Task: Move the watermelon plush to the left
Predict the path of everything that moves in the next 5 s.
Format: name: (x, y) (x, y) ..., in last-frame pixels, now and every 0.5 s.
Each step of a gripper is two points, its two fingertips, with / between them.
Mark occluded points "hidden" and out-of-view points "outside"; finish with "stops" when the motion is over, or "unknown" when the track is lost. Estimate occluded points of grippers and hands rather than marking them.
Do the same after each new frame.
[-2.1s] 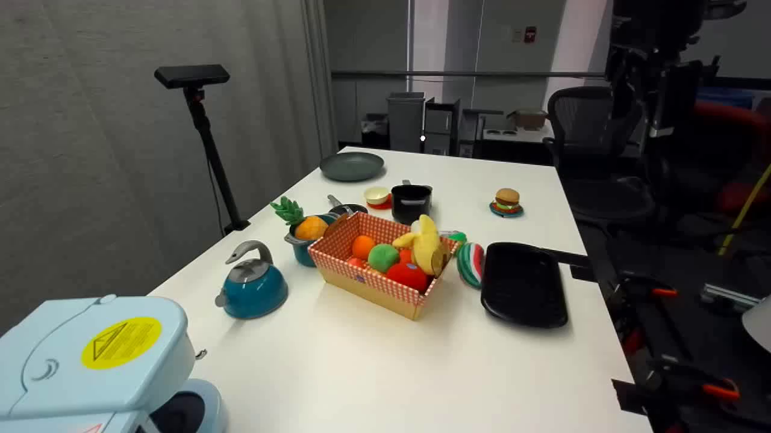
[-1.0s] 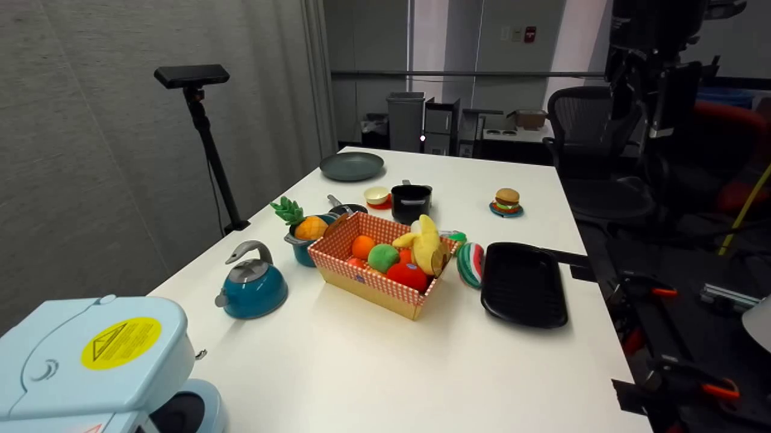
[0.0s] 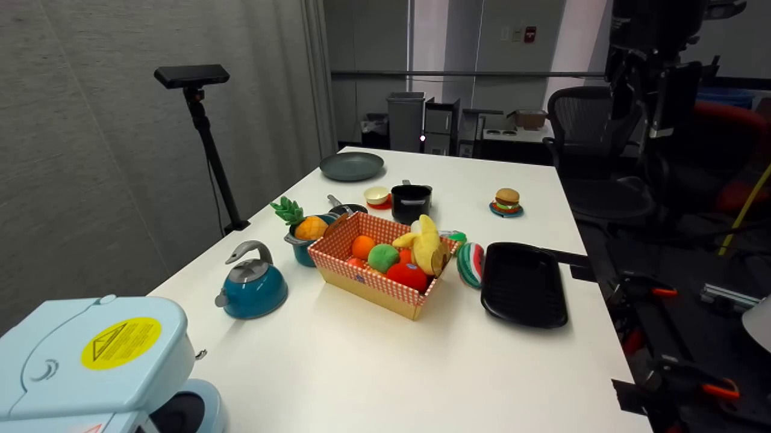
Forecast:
black robot gripper: (658, 146)/(618, 119) (658, 146)/(618, 119) (658, 146)/(618, 119) (656, 146)/(617, 120) (631, 160)/(602, 129) (569, 174)/(557, 146) (521, 185)/(521, 159) (482, 192)/(489, 166) (469, 199)/(478, 174) (466, 210)/(477, 184) (464, 220)/(476, 195)

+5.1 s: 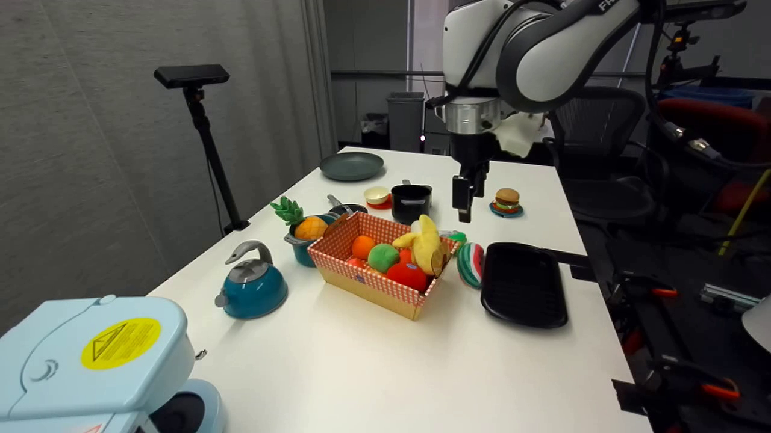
watermelon slice plush: (471, 265) (471, 265) (471, 265) (471, 265) (471, 265) (470, 266) (462, 269) (454, 273) (445, 277) (454, 275) (482, 274)
red checkered basket of toy fruit: (383, 265) (383, 265) (383, 265) (383, 265) (383, 264) (379, 262) (373, 265) (368, 267) (349, 284) stops
black robot gripper: (464, 221)/(476, 196) (469, 243)/(479, 215) (469, 257)/(479, 230) (468, 268)/(479, 240) (466, 275)/(478, 247) (461, 277)/(474, 252) (454, 277)/(465, 257) (447, 278)/(456, 262) (446, 282)/(448, 266) (458, 278)/(458, 264) (491, 273)/(485, 260)

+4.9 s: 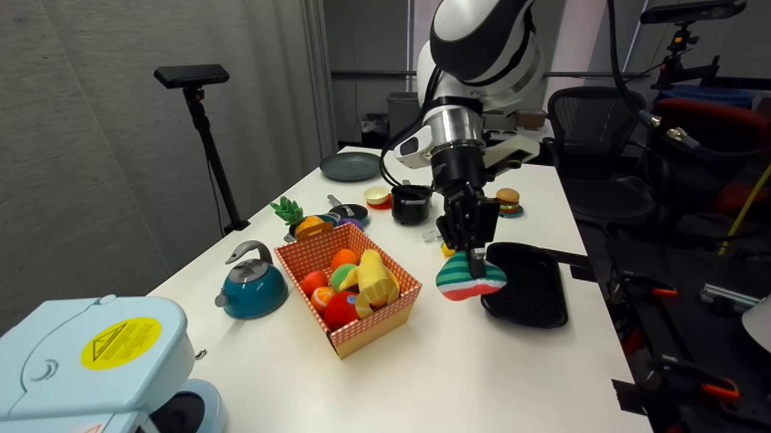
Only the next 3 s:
watermelon slice plush: (471, 275) (510, 288) (538, 360) (552, 364) (560, 366) stops
black robot gripper: (478, 277)/(473, 262) (513, 265)/(514, 252) (497, 268)/(543, 239) stops

